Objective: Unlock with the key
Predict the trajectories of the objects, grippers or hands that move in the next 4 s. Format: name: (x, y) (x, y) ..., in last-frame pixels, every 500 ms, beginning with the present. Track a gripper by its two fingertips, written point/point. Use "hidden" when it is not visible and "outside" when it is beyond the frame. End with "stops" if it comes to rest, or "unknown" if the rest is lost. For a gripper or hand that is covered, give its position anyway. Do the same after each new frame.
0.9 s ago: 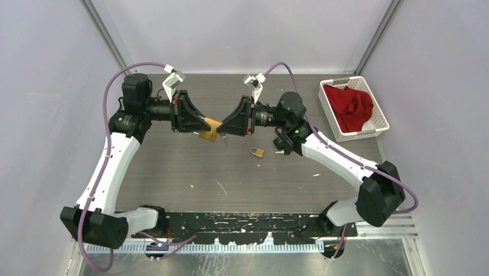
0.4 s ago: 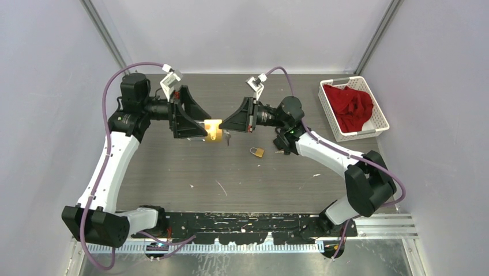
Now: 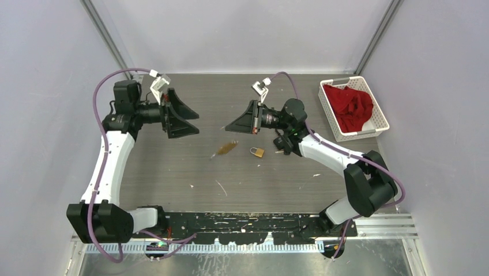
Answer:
large brass padlock: (225, 149) (241, 190) (241, 191) (241, 190) (239, 180) (230, 156) stops
silver keys on a ring: (236, 143) (243, 208) (243, 209) (245, 206) (250, 191) (245, 164) stops
robot's left gripper: (199, 116)/(200, 130) (195, 142)/(199, 162) (195, 147)/(197, 167) (181, 139)/(188, 156) (180, 136)/(188, 152) (176, 134)/(187, 148) (175, 135)/(192, 142) (172, 139)/(191, 142) (170, 135)/(189, 139)
robot's right gripper: (225, 128)/(225, 128) (228, 129)/(229, 128) (243, 167)/(246, 165) (243, 185)/(246, 183) (226, 166)/(229, 164) (214, 147)/(230, 139) (268, 119)/(289, 119) (325, 137)/(346, 147) (312, 136)/(333, 140)

